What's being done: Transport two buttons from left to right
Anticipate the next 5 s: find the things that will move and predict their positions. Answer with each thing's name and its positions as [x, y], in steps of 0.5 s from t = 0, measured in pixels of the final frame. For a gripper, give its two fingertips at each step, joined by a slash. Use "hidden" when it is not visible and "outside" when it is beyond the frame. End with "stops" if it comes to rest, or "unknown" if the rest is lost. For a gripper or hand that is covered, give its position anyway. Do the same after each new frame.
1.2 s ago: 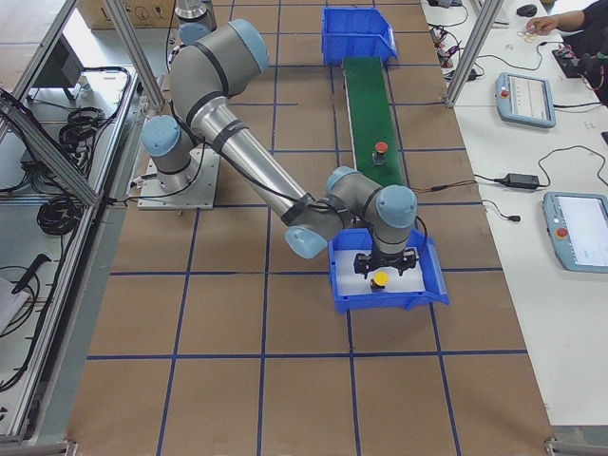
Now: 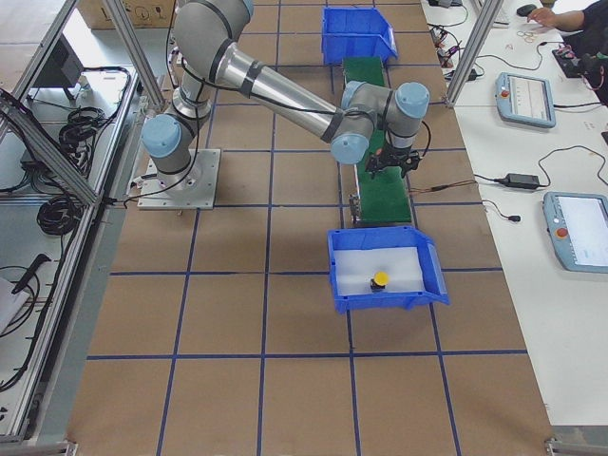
red push button: hidden hidden hidden [381, 172] [382, 175] [382, 177] [384, 179] [388, 182] [392, 185] [388, 221] [384, 249]
robot's right gripper: [374, 177]/[402, 176] [371, 176]/[399, 177] [371, 178]/[398, 178] [370, 177]/[398, 178] [368, 180]/[396, 180] [368, 181]/[395, 181] [368, 181]/[395, 181] [373, 187]/[389, 186] [385, 190]/[398, 189] [387, 229]/[402, 228] [378, 258]/[392, 257]

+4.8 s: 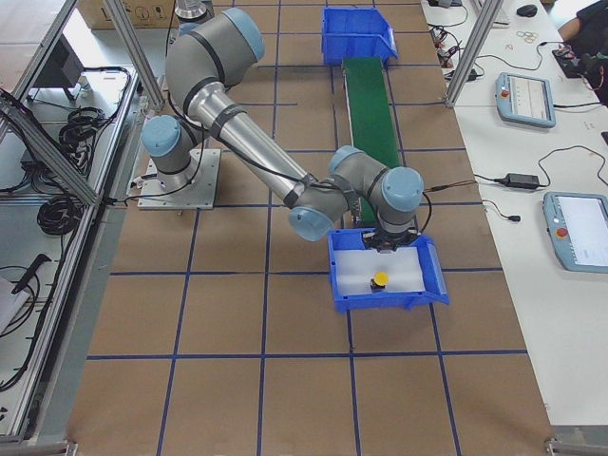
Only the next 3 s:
red push button: [386, 246] [379, 256] stops
robot's right gripper: [379, 251]/[394, 250] [372, 264]/[386, 263] [365, 262]/[386, 262] [339, 223]/[372, 225] [312, 148]/[345, 159] [319, 80]/[343, 95] [327, 46]/[343, 61]

